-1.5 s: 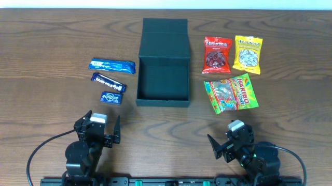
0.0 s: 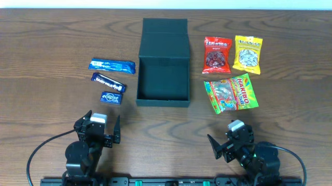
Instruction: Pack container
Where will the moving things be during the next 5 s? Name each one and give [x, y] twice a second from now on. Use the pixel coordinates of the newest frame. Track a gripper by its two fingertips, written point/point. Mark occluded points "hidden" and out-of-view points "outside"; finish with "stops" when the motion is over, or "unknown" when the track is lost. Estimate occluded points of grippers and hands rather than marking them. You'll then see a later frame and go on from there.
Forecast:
green Haribo candy bag: [231, 94] [231, 94] [231, 94] [231, 94] [234, 90] [206, 83] [169, 76] [156, 76] [158, 81] stops
right gripper: [209, 135]/[231, 124] [217, 119]/[239, 115] [225, 102]/[248, 107] [225, 100]/[230, 86] [228, 96]/[228, 79] [205, 90]/[204, 76] [176, 85]/[175, 73] [162, 86]/[159, 75] [159, 90]/[152, 81] [165, 97]/[158, 86] [173, 104]/[167, 90]

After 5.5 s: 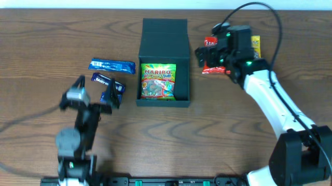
long blue cookie pack: [112, 66] [112, 66] [112, 66] [112, 66] [112, 66] [112, 66] [112, 68] [132, 42] [182, 73] [180, 77] [180, 78]
left gripper: [82, 76]/[113, 79] [122, 24]/[127, 42] [126, 34]/[125, 53] [121, 42]/[110, 64] [118, 49]/[101, 72] [116, 55]/[101, 73] [114, 60]/[106, 72] [135, 35]/[127, 43] [190, 68]/[175, 68] [190, 72]/[173, 70] [188, 60]/[169, 57]
right gripper: [200, 66]/[197, 51] [211, 65]/[210, 49] [211, 68]/[209, 51] [211, 70]/[209, 53] [211, 72]/[209, 54] [211, 72]/[209, 54] [213, 72]/[212, 54] [244, 68]/[250, 50] [250, 68]/[258, 51] [249, 69]/[257, 52] [242, 67]/[248, 50]

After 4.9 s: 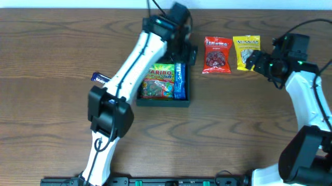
red Hacks candy bag: [217, 55] [217, 55] [217, 55] [217, 55] [217, 55] [216, 55] [215, 52] [209, 29] [209, 29] [193, 39] [175, 56]
left gripper: [195, 62]/[174, 58] [161, 53]/[149, 54] [183, 69]/[174, 70] [183, 68]/[174, 69] [177, 63]/[167, 64] [133, 32]/[132, 46] [115, 36]/[115, 52] [117, 68]/[89, 76] [119, 69]/[94, 84] [116, 72]/[99, 85] [113, 76]/[102, 86]
right gripper: [247, 68]/[254, 51] [221, 64]/[224, 48] [226, 66]/[230, 48] [226, 67]/[230, 49] [225, 62]/[229, 44] [211, 65]/[213, 49] [210, 66]/[211, 52] [209, 47]/[209, 33] [210, 48]/[210, 34] [200, 55]/[197, 43] [185, 66]/[182, 57]

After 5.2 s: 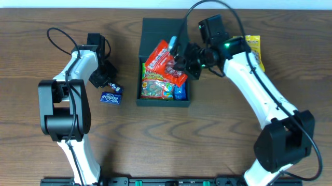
red Hacks candy bag: [167, 64] [160, 79] [155, 87] [158, 88] stops
Dairy Milk chocolate bar: [108, 83] [98, 81] [96, 75] [94, 70] [125, 52] [168, 72] [181, 82] stops
yellow Hacks candy bag: [248, 54] [248, 54] [248, 54] [248, 54] [248, 54] [248, 54] [248, 54] [250, 53] [252, 52] [244, 52] [195, 54]
left gripper: [112, 78]/[103, 87] [103, 76]/[93, 86] [99, 71]/[91, 80] [97, 66]/[88, 75] [130, 50]/[119, 54] [174, 72]/[163, 72] [192, 81]/[172, 79] [184, 68]/[164, 72] [162, 48]/[154, 61] [138, 30]/[139, 51] [102, 25]/[108, 45]
right gripper: [179, 70]/[176, 63] [167, 81]/[166, 74] [160, 89]/[160, 82] [160, 95]/[164, 80] [187, 65]/[182, 59] [225, 54]/[217, 46] [231, 52]/[222, 44] [234, 54]/[228, 44] [240, 57]/[238, 44] [238, 60]/[237, 46] [202, 64]/[198, 54]

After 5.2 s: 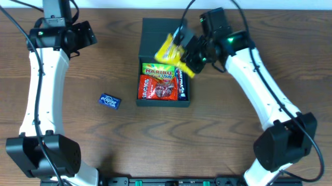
yellow Hacks candy bag: [175, 55] [168, 61] [160, 67] [157, 70] stops
blue Eclipse mint tin: [109, 101] [109, 101] [109, 101] [109, 101] [109, 101] [109, 101] [109, 101] [109, 101] [109, 101] [109, 101] [111, 91]
left gripper: [88, 23]/[95, 42] [88, 23]/[95, 43] [87, 23]/[95, 43] [87, 23]/[95, 43] [88, 23]/[95, 43] [90, 27]/[94, 47] [99, 49]/[88, 70] [108, 71]/[82, 93] [116, 80]/[91, 107] [119, 86]/[101, 112] [119, 81]/[104, 101]
right gripper: [187, 66]/[182, 57] [178, 70]/[174, 61] [170, 74]/[166, 66] [166, 78]/[161, 69] [166, 80]/[158, 72] [168, 81]/[158, 72] [176, 73]/[166, 62] [184, 64]/[174, 53] [200, 55]/[190, 45] [209, 51]/[200, 42] [218, 50]/[210, 41]

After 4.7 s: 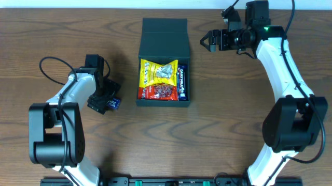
blue Eclipse mint tin: [109, 101] [112, 84] [125, 74] [152, 76] [179, 78] [179, 78] [179, 78] [179, 78] [180, 81] hidden hidden
dark green lidded box: [164, 63] [164, 63] [164, 63] [164, 63] [164, 63] [164, 63] [164, 62] [165, 61] [167, 58] [164, 84] [164, 84]
left gripper: [119, 89]/[103, 113] [118, 76]/[105, 93] [123, 62]/[112, 76] [134, 49]/[128, 64] [145, 35]/[143, 52] [143, 39]/[141, 51] [140, 43]/[138, 50] [139, 45]/[137, 48] [140, 41]/[139, 45] [131, 38]/[131, 42] [125, 75]/[122, 80]
right gripper: [210, 51]/[201, 42] [224, 49]/[216, 41] [234, 48]/[226, 40] [236, 48]/[229, 41] [239, 49]/[232, 42] [221, 52]/[216, 45] [203, 54]/[200, 49] [194, 54]/[193, 49] [200, 49]/[199, 45] [196, 58]/[195, 55] [210, 66]/[208, 63]

